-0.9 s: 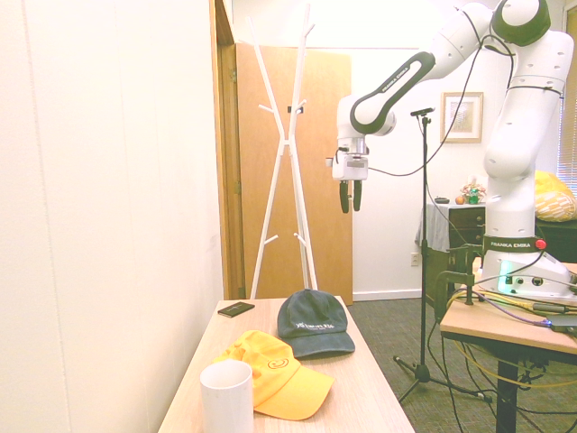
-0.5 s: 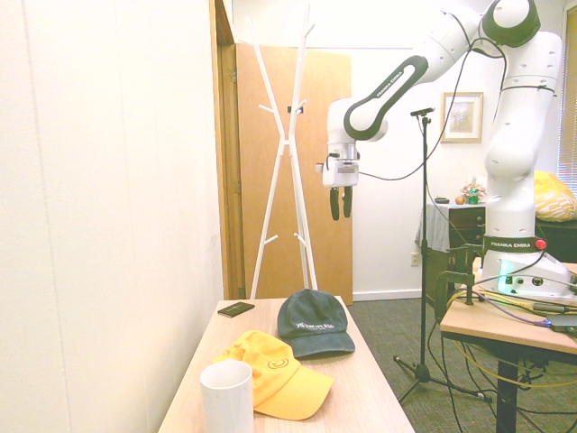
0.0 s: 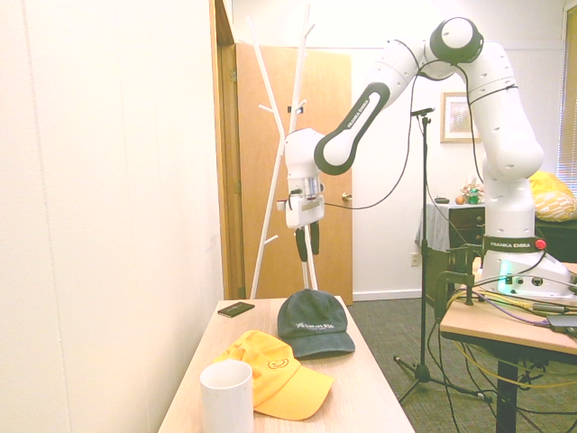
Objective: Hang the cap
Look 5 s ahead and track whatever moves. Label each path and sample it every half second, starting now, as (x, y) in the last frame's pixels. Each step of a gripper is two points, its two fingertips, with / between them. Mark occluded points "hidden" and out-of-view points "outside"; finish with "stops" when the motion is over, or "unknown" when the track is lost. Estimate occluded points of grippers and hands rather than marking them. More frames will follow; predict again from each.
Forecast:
dark baseball cap: (315, 324) (315, 324) (315, 324) (315, 324) (315, 324) (314, 324) (309, 312) (303, 257) (303, 183) (303, 122) (298, 101)
robot gripper: (304, 262)/(316, 254) (298, 297)/(308, 286) (309, 296)/(317, 283) (315, 299)/(321, 285) (312, 302)/(317, 288) (311, 304)/(314, 296) (309, 287)/(310, 283) (304, 231)/(305, 227) (300, 162)/(302, 160) (298, 106)/(299, 105) (291, 87)/(293, 85)

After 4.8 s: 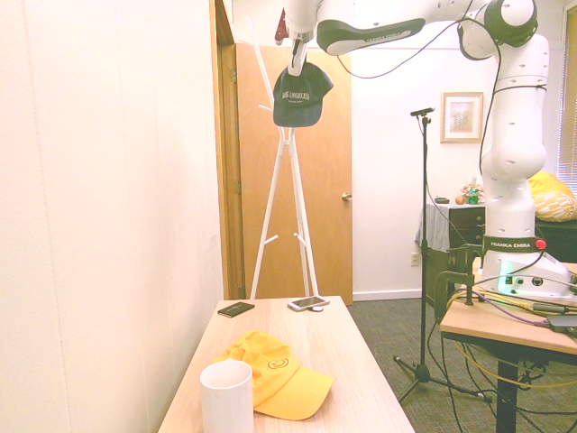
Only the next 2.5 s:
dark baseball cap: (301, 94) (294, 112) (289, 126) (292, 130) (294, 133) (302, 139)
robot gripper: (295, 79)/(297, 78) (284, 99)/(287, 97) (276, 115)/(281, 109) (275, 120)/(285, 104) stops

